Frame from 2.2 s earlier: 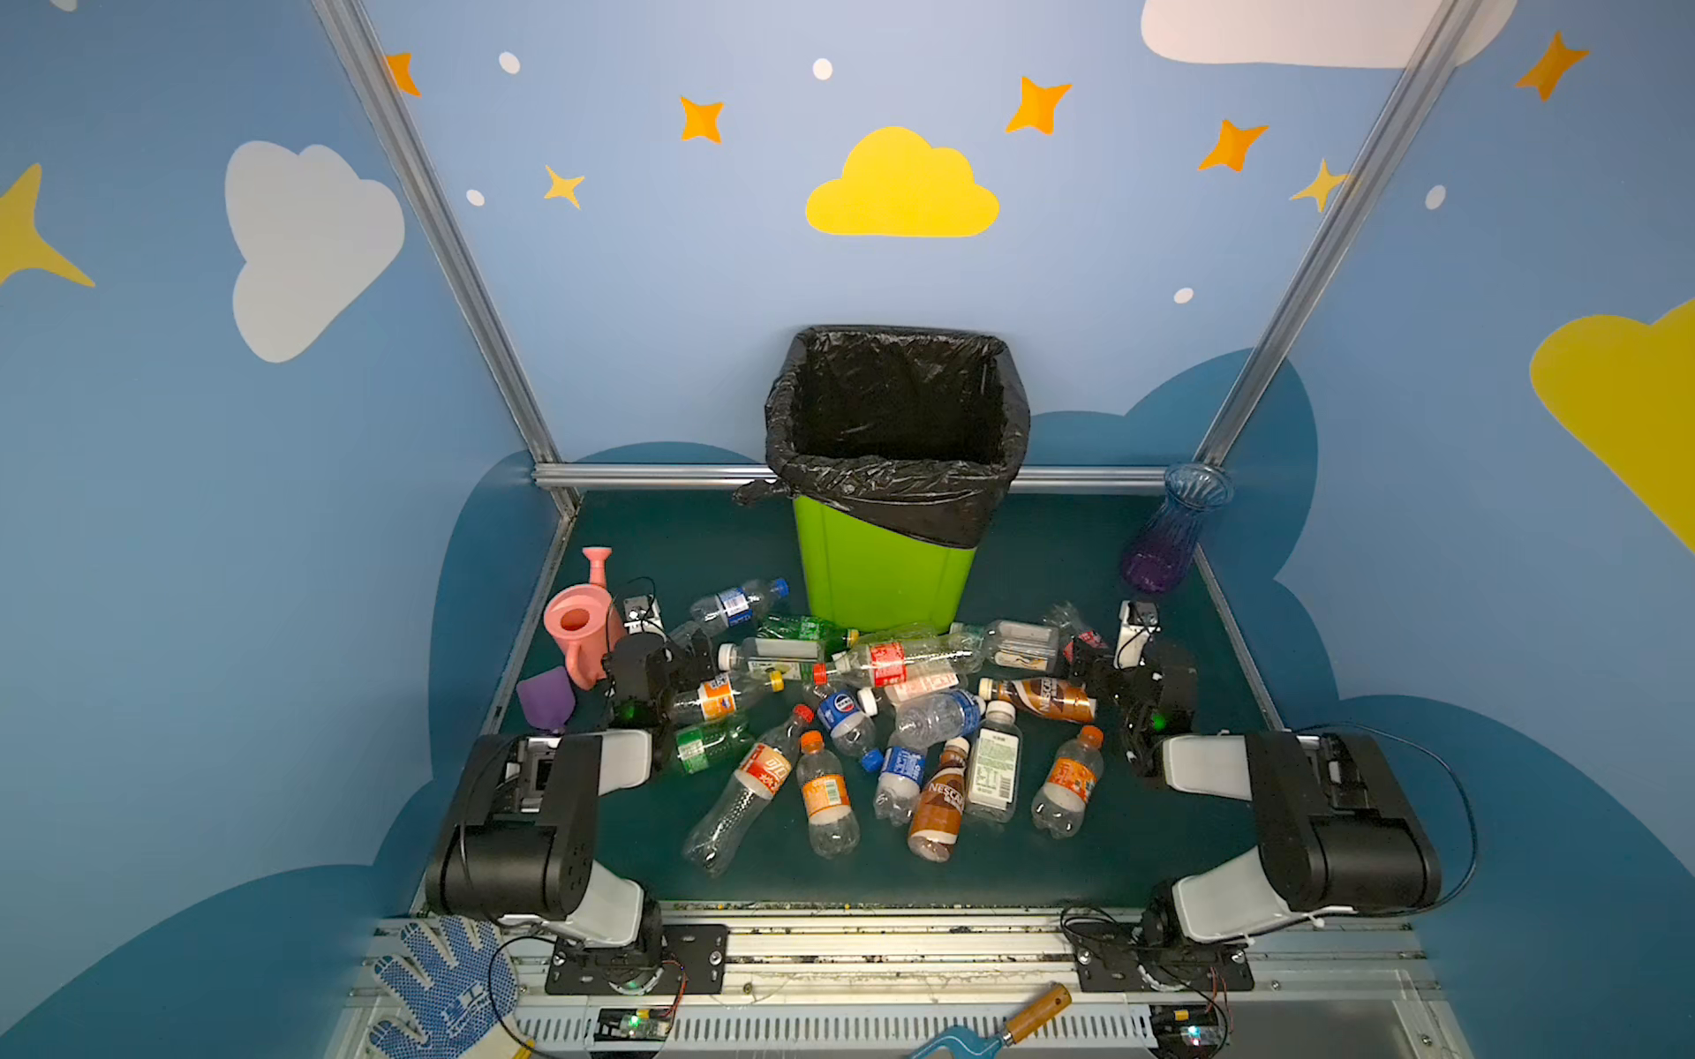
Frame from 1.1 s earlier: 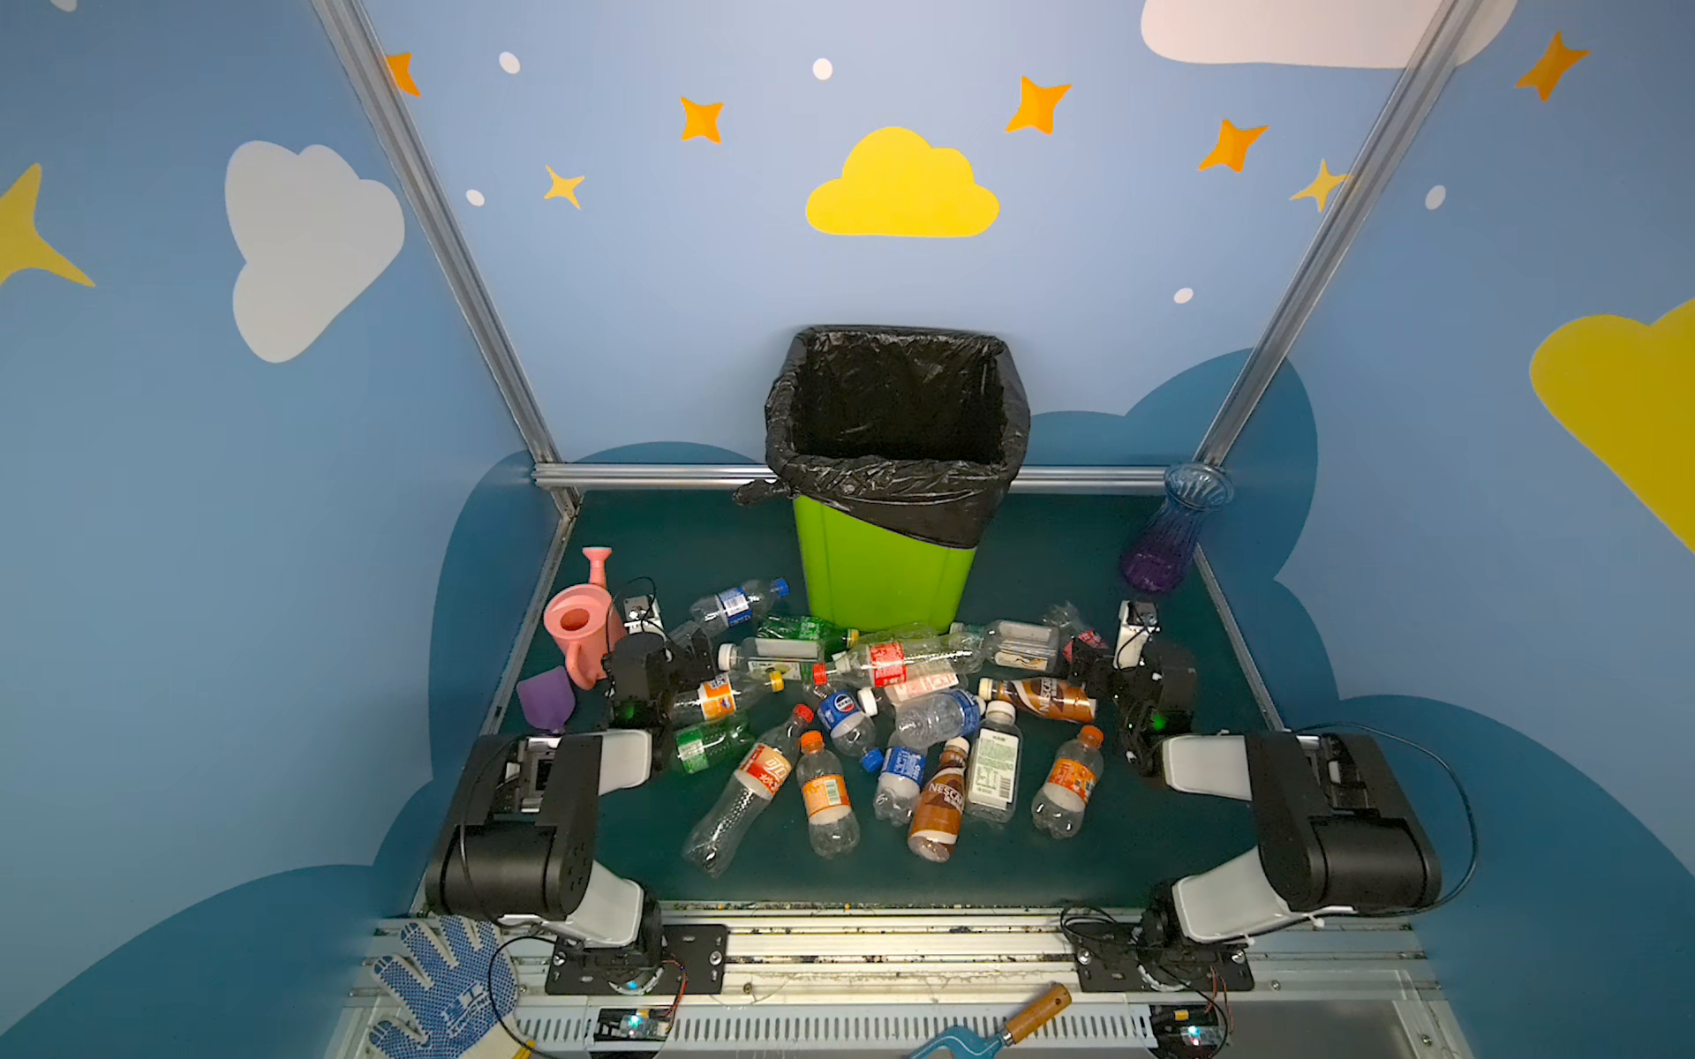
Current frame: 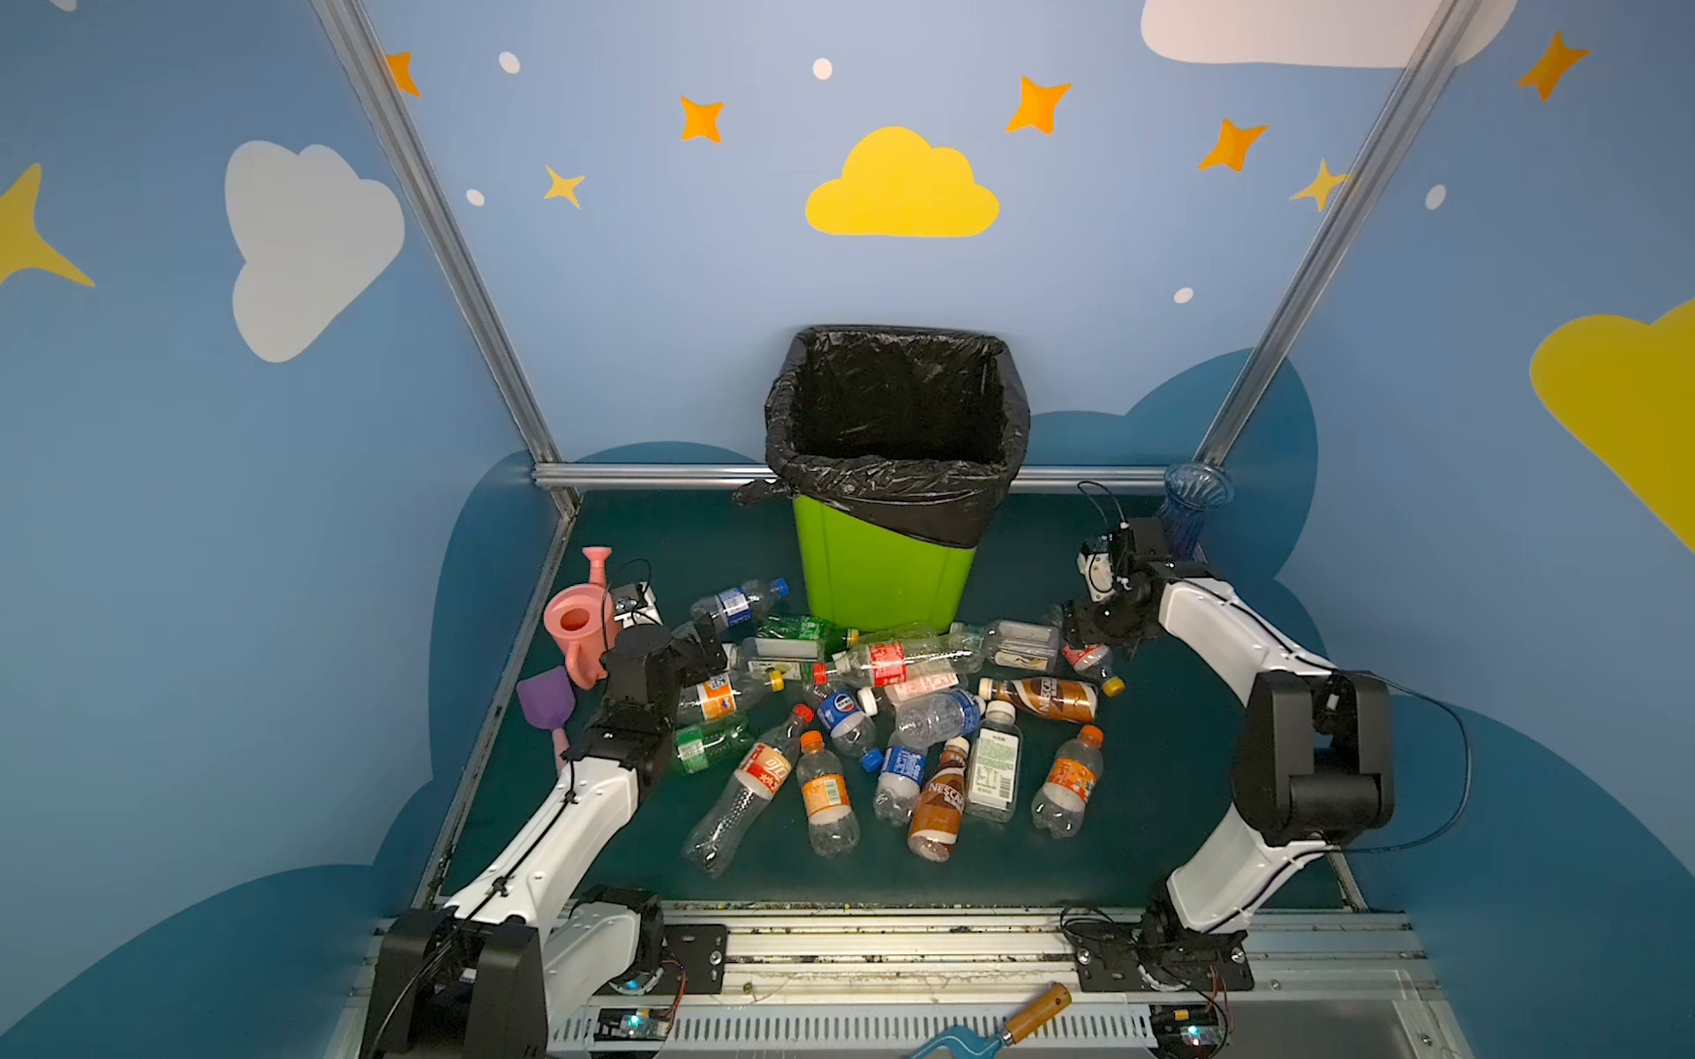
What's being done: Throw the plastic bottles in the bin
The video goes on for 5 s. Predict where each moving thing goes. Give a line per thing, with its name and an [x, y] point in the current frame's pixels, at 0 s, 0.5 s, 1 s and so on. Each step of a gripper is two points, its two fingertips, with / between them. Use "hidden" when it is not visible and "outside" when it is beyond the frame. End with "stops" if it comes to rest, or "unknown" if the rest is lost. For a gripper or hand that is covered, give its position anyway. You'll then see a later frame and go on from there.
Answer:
red-label bottle with yellow cap: [1083, 646] [1085, 647] [1090, 643] [1161, 547] [1277, 400] hidden hidden hidden hidden hidden hidden
left gripper: [694, 625]/[728, 657] [696, 625]/[728, 657] [696, 625]/[728, 658] [697, 626]/[729, 659] [699, 627]/[731, 658] [703, 616]/[733, 648] [732, 578]/[749, 612] [740, 580]/[759, 612] [733, 586]/[756, 615] [724, 588]/[748, 613] [714, 581]/[741, 599]
right gripper: [1065, 638]/[1104, 630] [1066, 637]/[1108, 633] [1068, 631]/[1111, 627] [1132, 537]/[1178, 537] [1137, 389]/[1182, 393] [946, 380]/[984, 373] [1104, 424]/[1168, 420] [1091, 556]/[1131, 552] [1094, 639]/[1128, 628] [1105, 644]/[1140, 632] [1114, 649]/[1151, 636]

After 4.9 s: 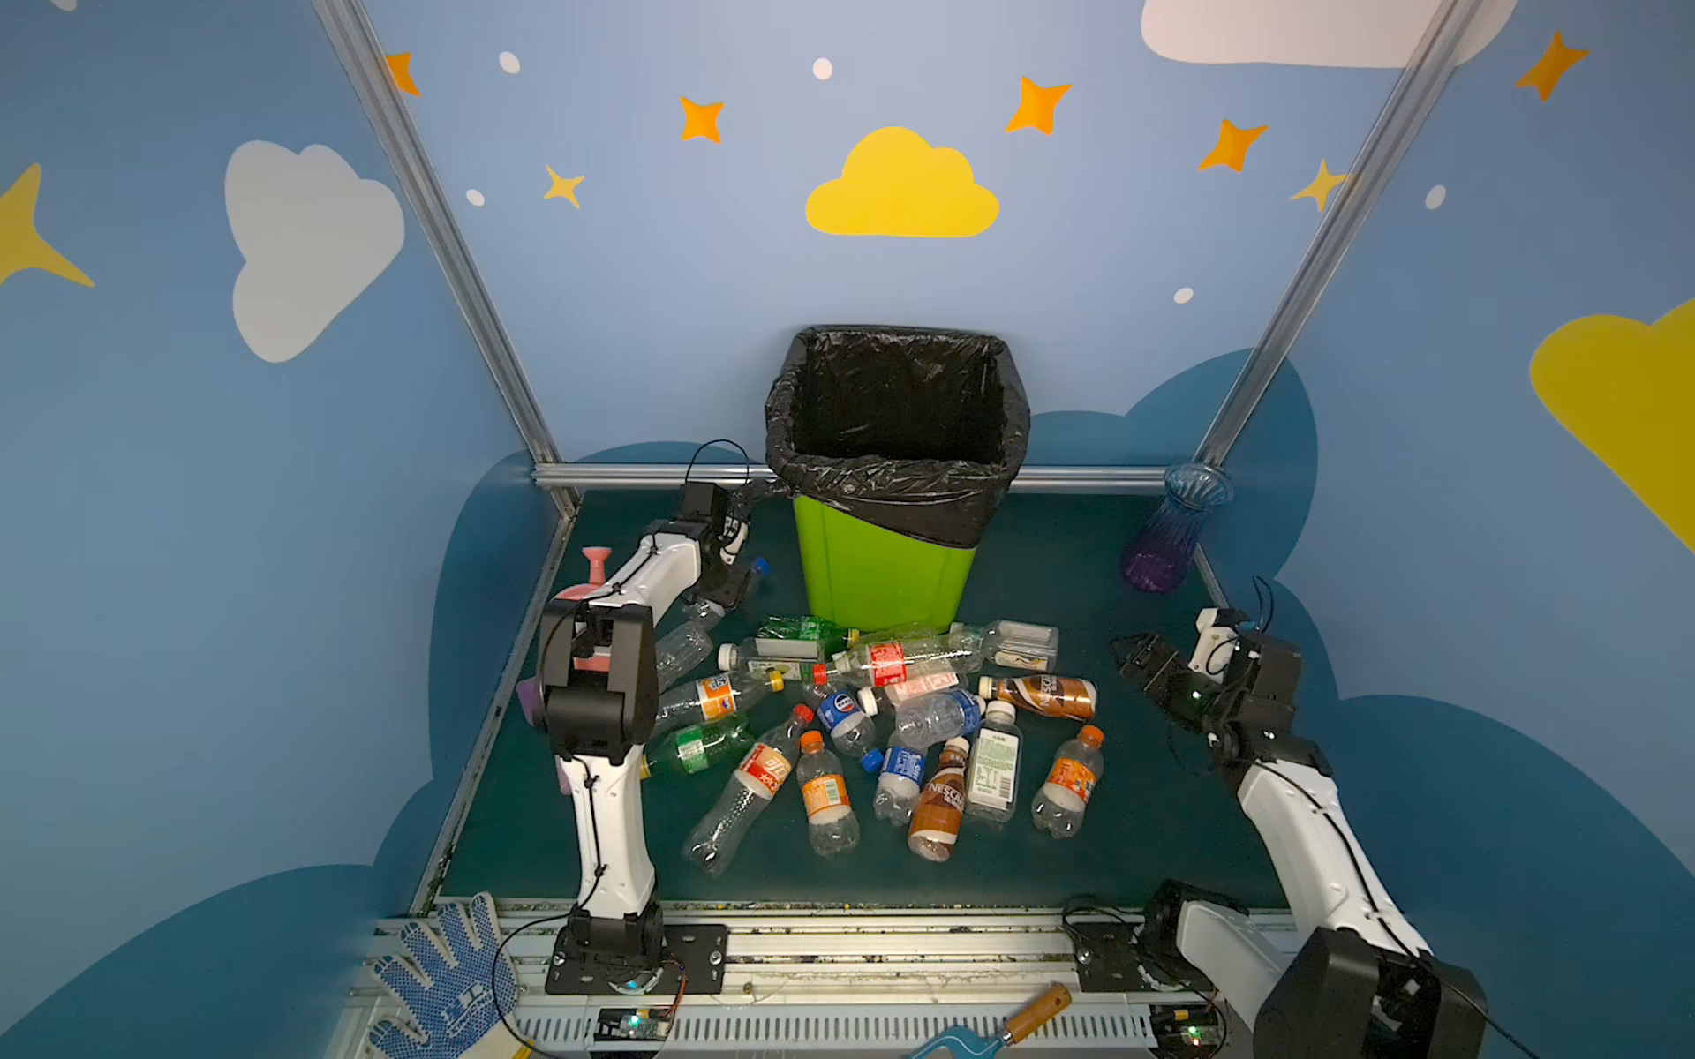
blue-label bottle with blue cap: [726, 596] [721, 590] [716, 584] [727, 469] [743, 328] [752, 244] hidden hidden hidden hidden hidden
orange-label bottle with orange cap: [1067, 784] [1067, 784] [1067, 784] [1067, 784] [1067, 784] [1067, 784] [1067, 784] [1067, 784] [1068, 784] [1078, 776] [1138, 669]
left gripper: [715, 582]/[742, 601] [710, 575]/[740, 591] [705, 568]/[739, 582] [713, 467]/[756, 472] [724, 342]/[777, 338] [741, 324]/[798, 312] [766, 464]/[819, 451] [771, 594]/[807, 598] [767, 625]/[796, 640] [761, 627]/[790, 648] [751, 631]/[781, 650]
right gripper: [1112, 649]/[1149, 635] [1119, 651]/[1157, 638] [1127, 653]/[1164, 640] [1132, 652]/[1170, 641] [1136, 650]/[1175, 641] [1140, 653]/[1178, 643] [1141, 665]/[1176, 650] [1095, 707]/[1129, 685] [1068, 757]/[1100, 732] [1064, 771]/[1100, 749] [1117, 673]/[1161, 658]

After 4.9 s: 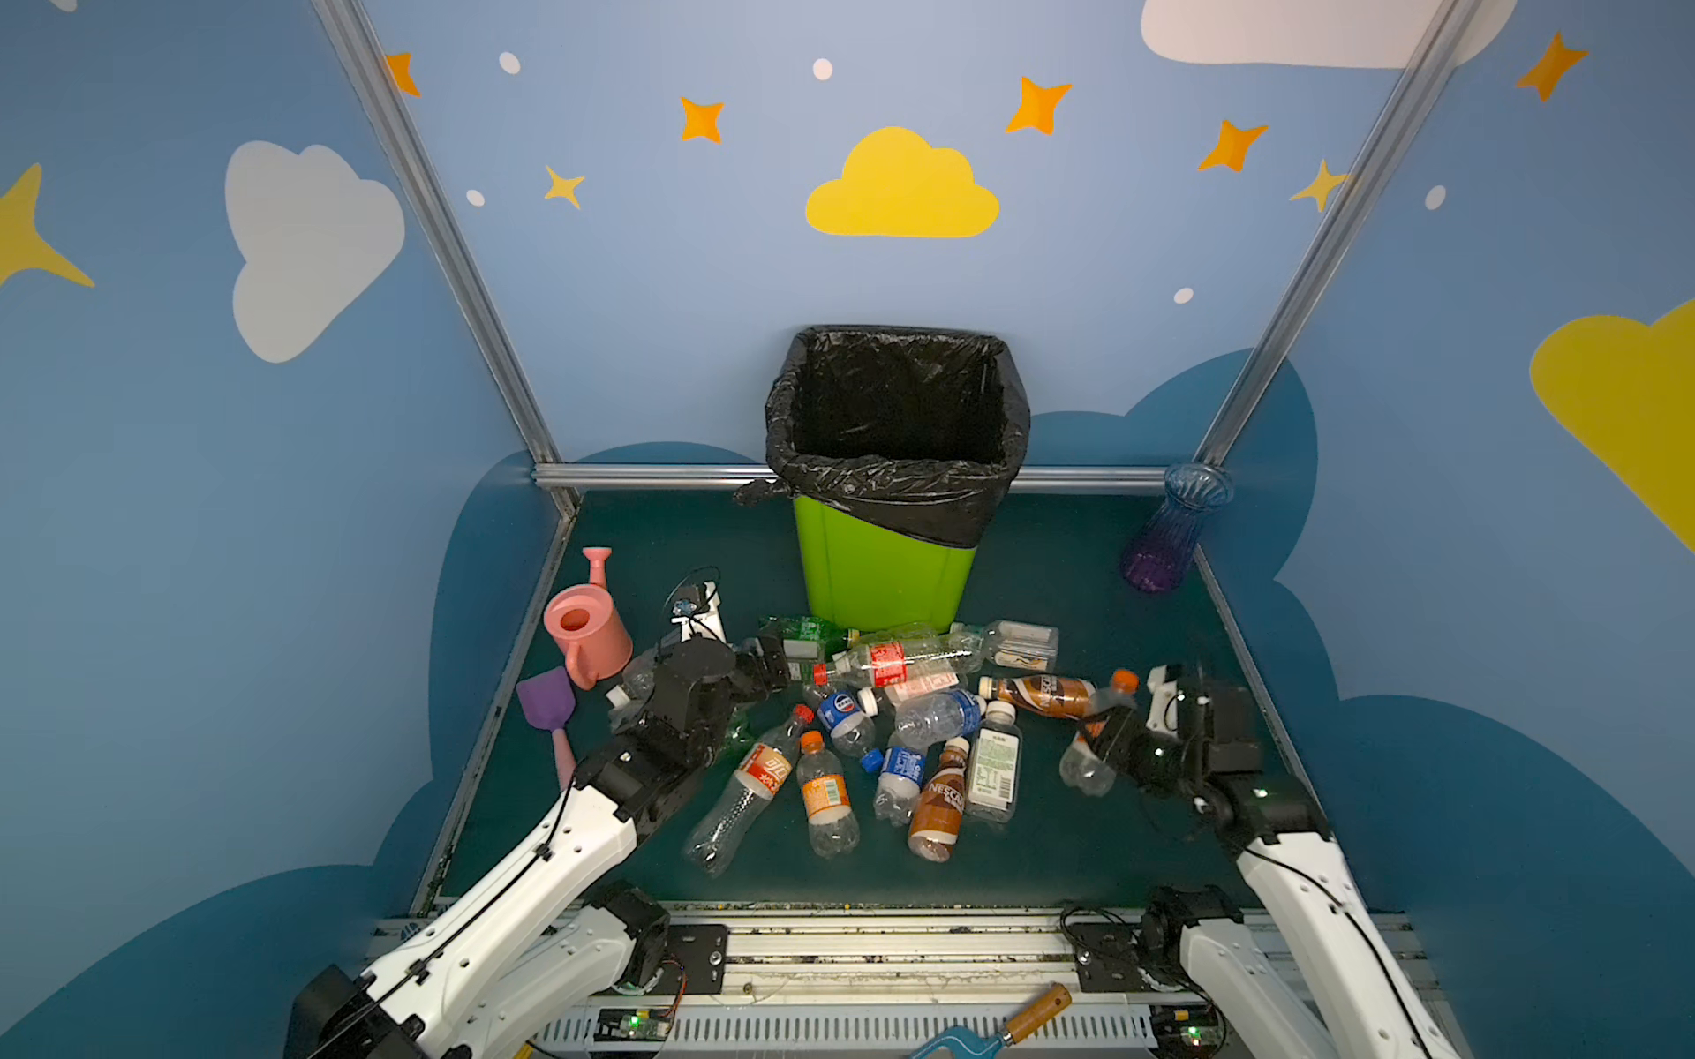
orange-label bottle with orange cap: [1099, 736] [1295, 402] hidden hidden hidden hidden hidden hidden hidden hidden hidden
brown coffee bottle: [1043, 696] [1043, 696] [1043, 696] [1043, 696] [1043, 696] [1043, 696] [1043, 696] [1043, 694] [1063, 696] [1093, 696] [1170, 474]
left gripper: [755, 627]/[784, 646] [734, 643]/[768, 667] [726, 649]/[760, 675] [733, 655]/[767, 685] [758, 664]/[790, 696] [766, 666]/[797, 698] [768, 667]/[800, 699] [768, 667]/[800, 699] [767, 668]/[798, 700] [761, 669]/[791, 706] [756, 670]/[785, 707]
right gripper: [1083, 741]/[1123, 717] [1250, 400]/[1311, 418] [916, 379]/[945, 368] [1031, 449]/[1081, 442] [1040, 639]/[1071, 613] [1043, 681]/[1072, 654] [1053, 706]/[1073, 673] [1061, 710]/[1070, 673] [1078, 709]/[1079, 675] [1107, 705]/[1109, 673] [1178, 450]/[1217, 451]

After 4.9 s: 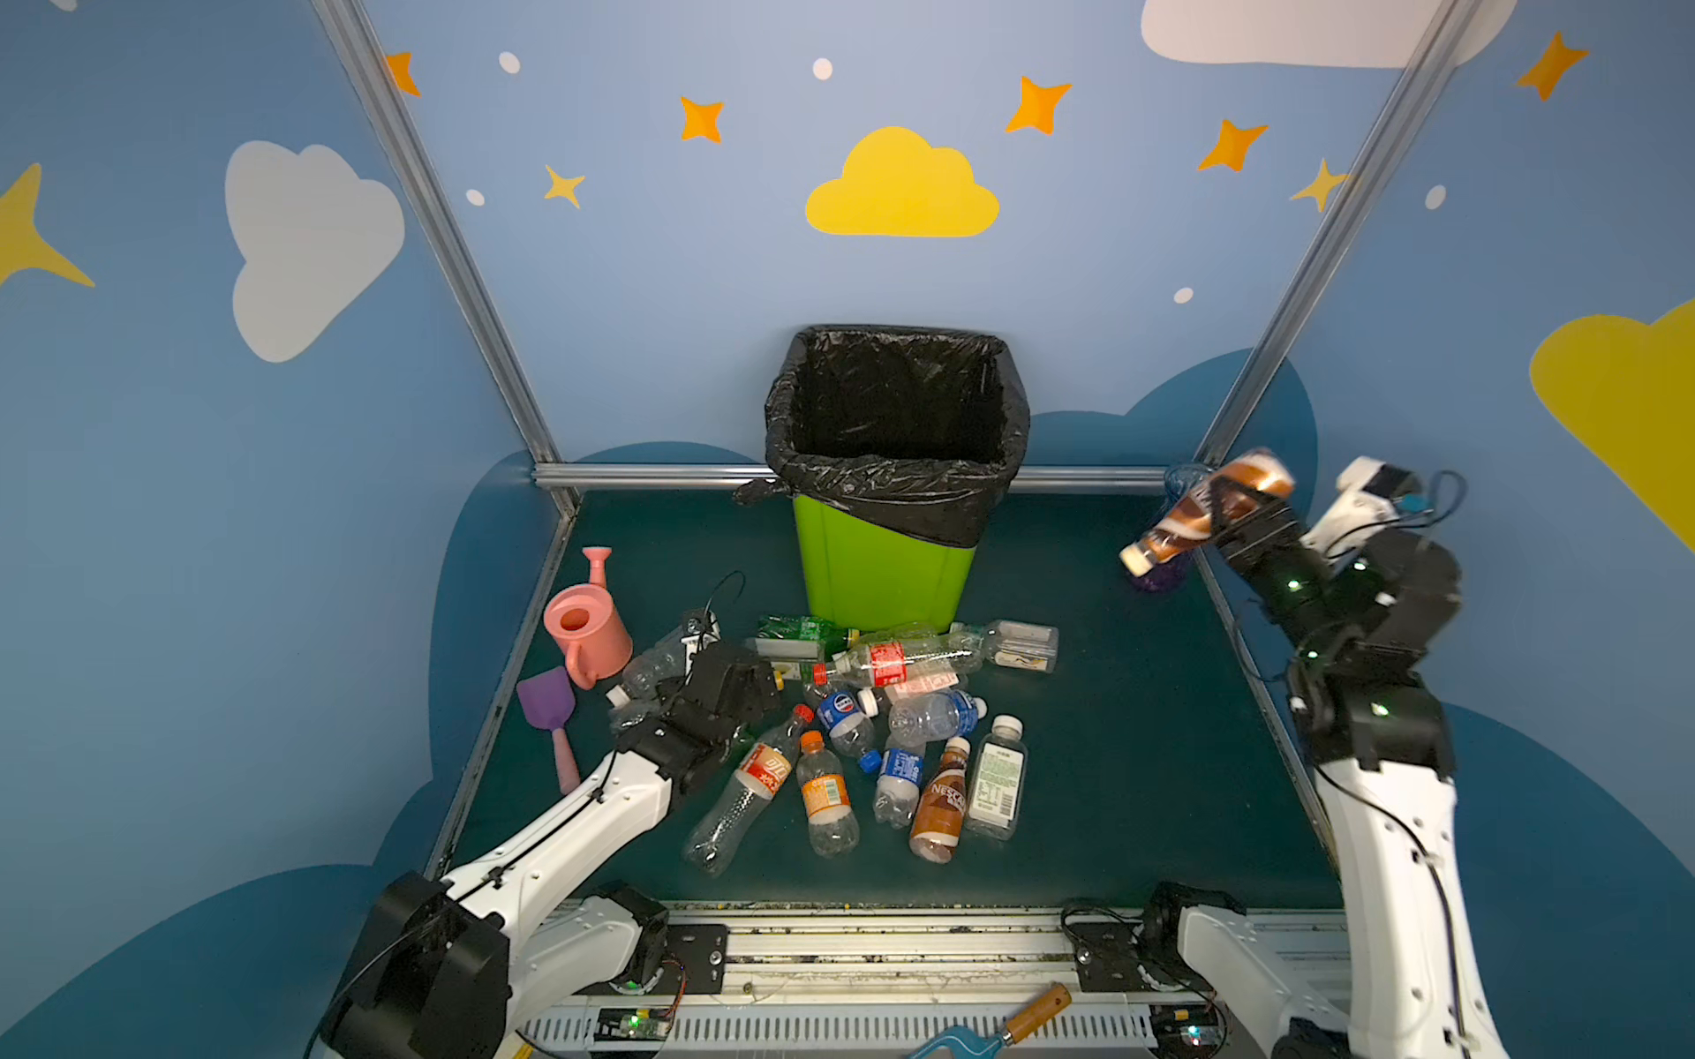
brown coffee bottle: [1208, 514] [1020, 315] hidden hidden hidden hidden hidden hidden hidden hidden hidden
tall clear bottle with red cap: [747, 792] [747, 792] [747, 792] [747, 792] [747, 792] [747, 792] [750, 794] [755, 797] [757, 789] [729, 685] [752, 420]
left gripper: [755, 670]/[784, 707] [760, 672]/[789, 710] [747, 678]/[779, 712] [739, 715]/[773, 744] [747, 762]/[789, 792] [747, 765]/[792, 789] [744, 770]/[787, 792] [744, 770]/[789, 792] [742, 769]/[783, 784] [703, 685]/[756, 684] [720, 449]/[789, 435]
right gripper: [1216, 495]/[1255, 495] [1025, 267]/[1065, 273] [1065, 357]/[1110, 371] [1041, 572]/[1075, 559] [1067, 625]/[1102, 609] [1075, 627]/[1110, 612] [1075, 630]/[1110, 614] [1075, 633]/[1110, 617] [1077, 633]/[1113, 617] [1087, 633]/[1125, 617] [1122, 633]/[1163, 617]

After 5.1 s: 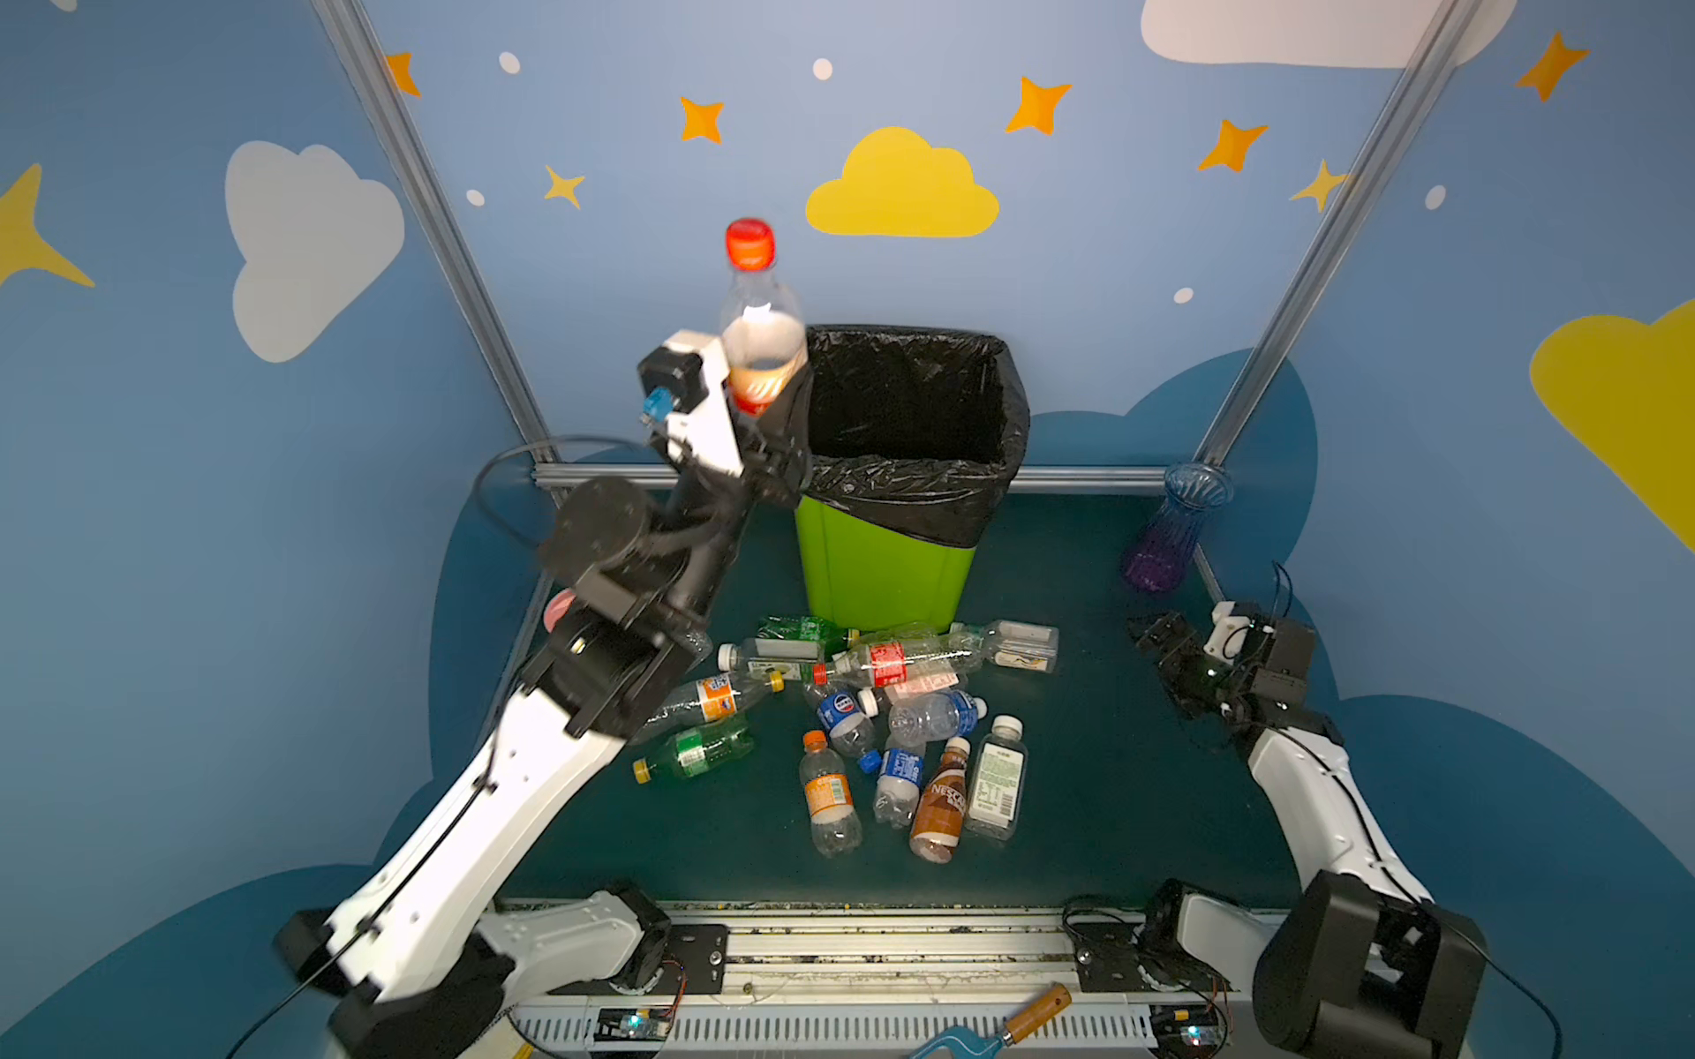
tall clear bottle with red cap: [765, 355] [795, 217] [752, 164] [911, 410] hidden hidden hidden hidden hidden hidden hidden
white-label bottle with white cap: [996, 778] [996, 778] [996, 778] [996, 778] [996, 778] [996, 778] [995, 778] [994, 776] [1009, 774] [1030, 785] [1034, 758]
left gripper: [734, 389]/[805, 373] [734, 252]/[855, 244] [699, 191]/[808, 175] [813, 336]/[877, 362] [666, 333]/[778, 342] [702, 529]/[767, 527] [721, 648]/[758, 641] [716, 653]/[751, 649] stops
right gripper: [1131, 633]/[1173, 617] [1165, 630]/[1213, 620] [1160, 633]/[1208, 620] [1149, 632]/[1195, 618] [1104, 653]/[1145, 636] [1030, 720]/[1068, 702] [984, 759]/[1022, 744] [981, 755]/[1020, 750] [995, 751]/[1037, 758] [1013, 756]/[1056, 771] [1016, 734]/[1061, 746]

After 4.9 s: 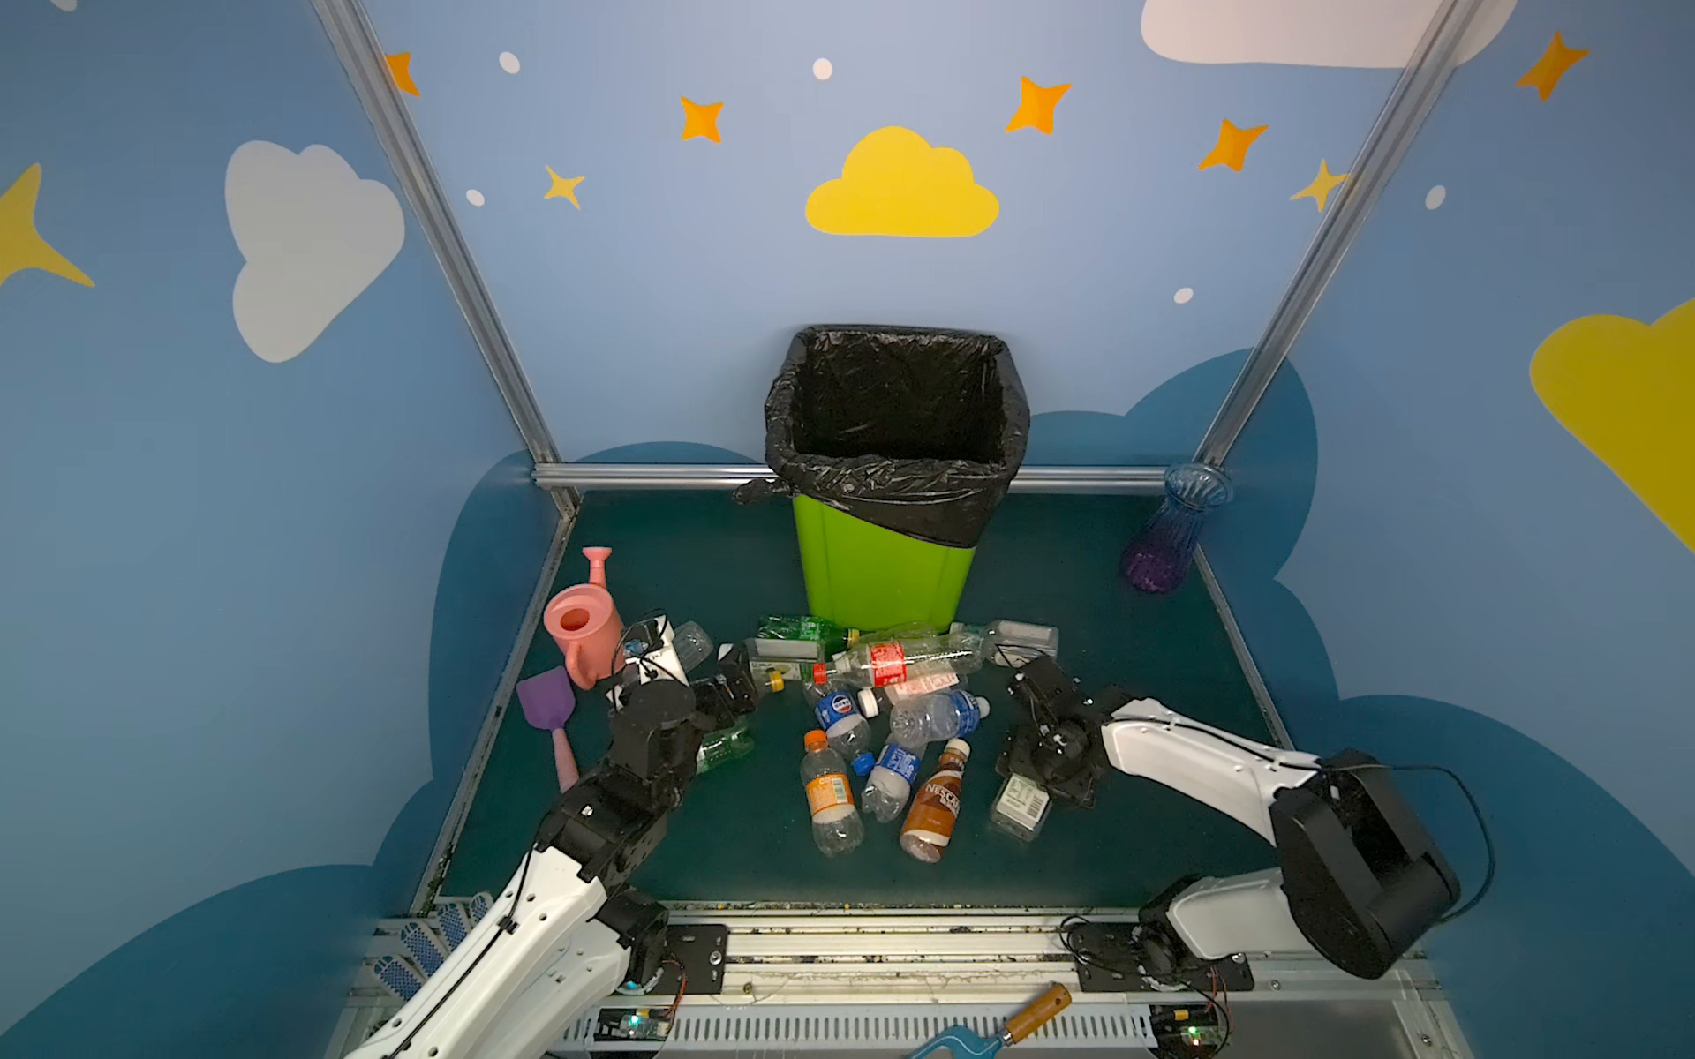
white-label bottle with white cap: [1028, 789] [1061, 635] [1097, 345] hidden hidden hidden hidden hidden hidden hidden hidden
left gripper: [712, 657]/[747, 654] [704, 661]/[738, 654] [702, 666]/[736, 662] [710, 682]/[745, 686] [728, 702]/[756, 725] [736, 713]/[760, 744] [736, 716]/[760, 748] [733, 723]/[757, 755] stops
right gripper: [1009, 762]/[1054, 776] [1042, 621]/[1087, 626] [1066, 337]/[1119, 348] [998, 381]/[1035, 390] [1038, 528]/[1072, 520] [1045, 620]/[1072, 593] [1022, 650]/[1034, 611] [1021, 667]/[1021, 617] [1028, 665]/[1026, 615] [1033, 657]/[1029, 611] [1042, 648]/[1035, 609]

